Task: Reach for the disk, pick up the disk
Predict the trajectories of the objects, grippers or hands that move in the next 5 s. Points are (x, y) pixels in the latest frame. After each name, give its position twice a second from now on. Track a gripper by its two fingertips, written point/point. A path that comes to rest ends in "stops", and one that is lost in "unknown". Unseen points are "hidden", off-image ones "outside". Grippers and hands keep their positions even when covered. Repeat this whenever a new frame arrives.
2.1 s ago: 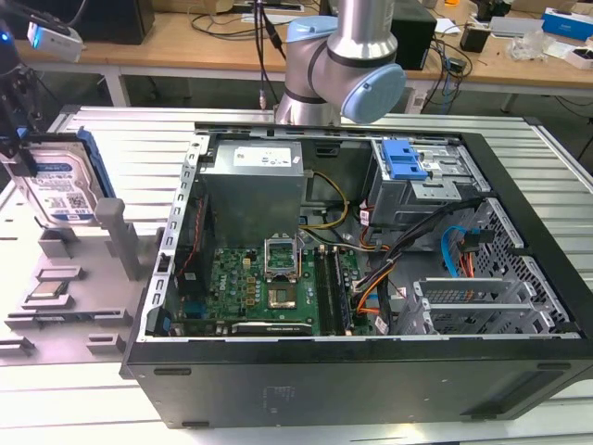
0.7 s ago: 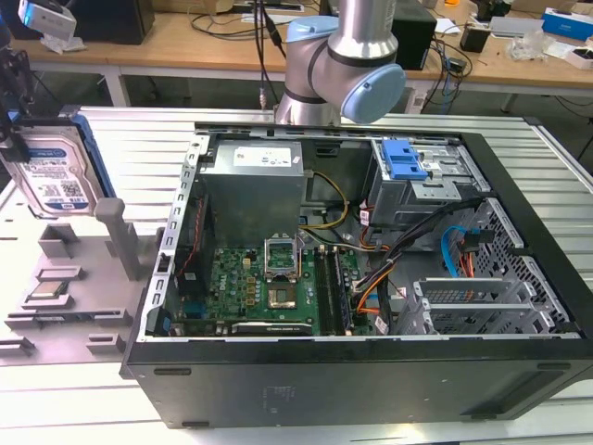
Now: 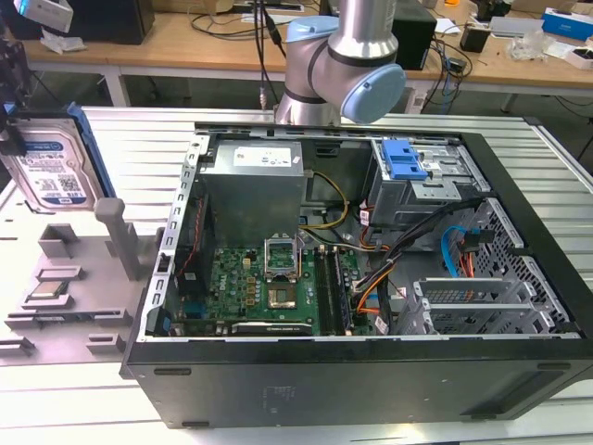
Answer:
hard disk in blue caddy: (51, 161) (47, 151) (44, 143) (41, 138) (38, 131) (35, 124) (30, 113) (25, 102) (20, 92) (16, 82) (12, 71)
gripper: (30, 146)/(20, 160) (23, 133)/(13, 147) (19, 125)/(9, 139) (16, 119)/(5, 133) (13, 113)/(2, 127) (8, 104)/outside (4, 95)/outside outside outside outside outside

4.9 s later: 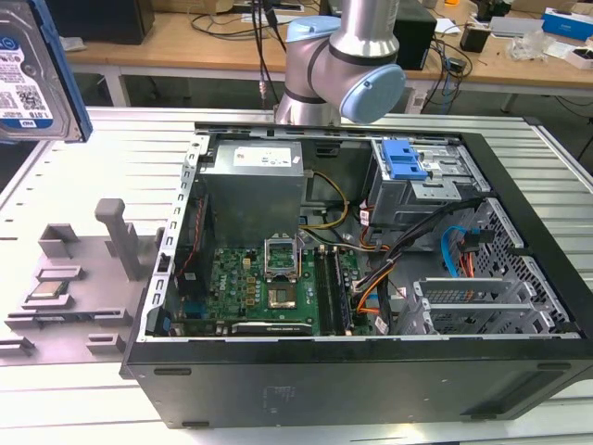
hard disk in blue caddy: (12, 72) (9, 63) (6, 50) (4, 40) (2, 30) (1, 19) (1, 17) (2, 16) (19, 17) (42, 19) (68, 22)

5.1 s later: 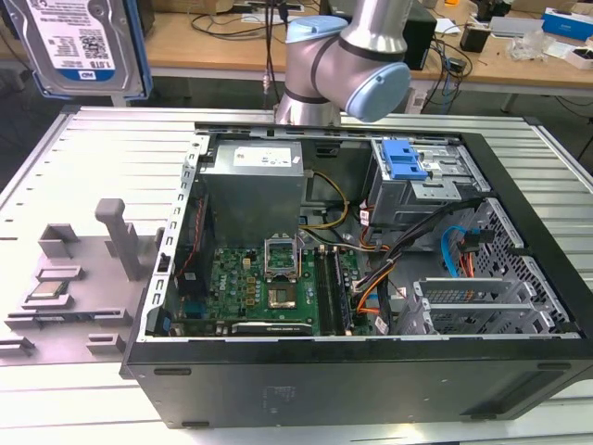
hard disk in blue caddy: (73, 22) (86, 24) (98, 26) (110, 28) (122, 30) (134, 32) (146, 35) (157, 37) (173, 41) (183, 43) (192, 46)
gripper: outside outside outside outside/(72, 1) outside/(85, 3) outside/(95, 4) outside/(109, 5) outside/(125, 9) (150, 4)/(144, 14) (160, 7)/(154, 16) (168, 9)/(163, 19)

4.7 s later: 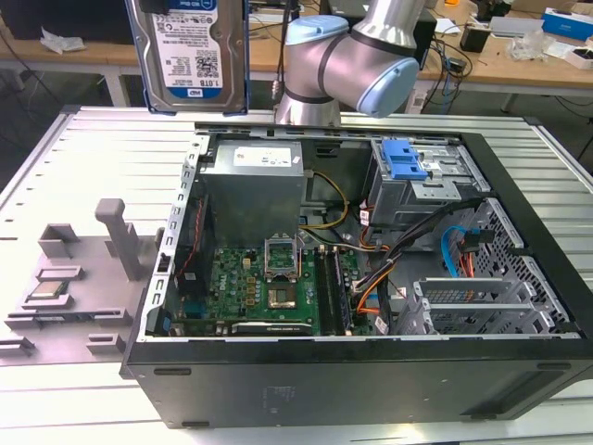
hard disk in blue caddy: (187, 44) (195, 47) (209, 51) (221, 53) (232, 55) (241, 57) (252, 59) (264, 61) (277, 63) (284, 66) (293, 67)
gripper: (163, 8)/(158, 17) (173, 11)/(169, 20) (185, 14)/(181, 23) (197, 16)/(194, 26) (210, 19)/(207, 29) (218, 21)/(216, 30) (232, 24)/(231, 33) (242, 25)/(241, 35) (255, 29)/(255, 38) (263, 33)/(264, 43) (272, 35)/(273, 45)

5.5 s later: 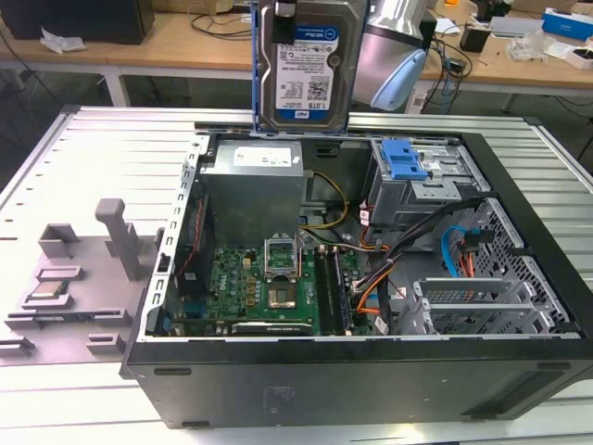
hard disk in blue caddy: (305, 69) (311, 68) (317, 67) (321, 69) (322, 73) (323, 76) (324, 78) (325, 81) (326, 84) (326, 87) (327, 89)
gripper: (286, 36)/(288, 46) (296, 37)/(298, 47) (298, 34)/(300, 45) (298, 35)/(300, 46) (298, 39)/(301, 50) (299, 43)/(302, 55) (300, 46)/(302, 58) (300, 49)/(303, 61) (301, 52)/(303, 64) (301, 55)/(304, 68) (302, 57)/(304, 71)

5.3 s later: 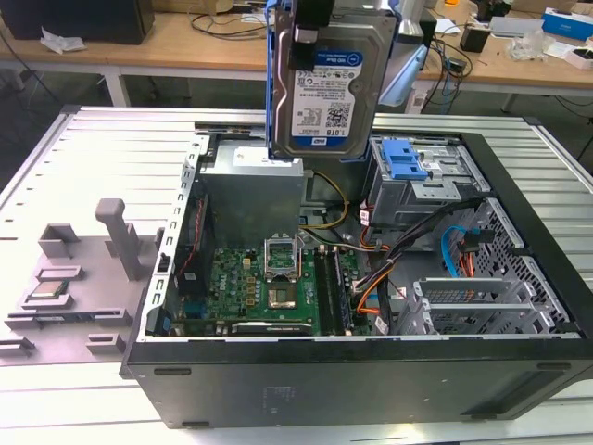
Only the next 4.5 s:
hard disk in blue caddy: (327, 91) (328, 94) (330, 99) (331, 103) (332, 108) (333, 112) (334, 117) (335, 121) (336, 125) (337, 129)
gripper: (302, 59)/(305, 72) (302, 62)/(305, 76) (303, 67)/(306, 82) (304, 72)/(307, 87) (305, 76)/(308, 91) (305, 81)/(309, 97) (306, 85)/(309, 102) (307, 90)/(310, 107) (307, 94)/(311, 111) (308, 98)/(312, 116)

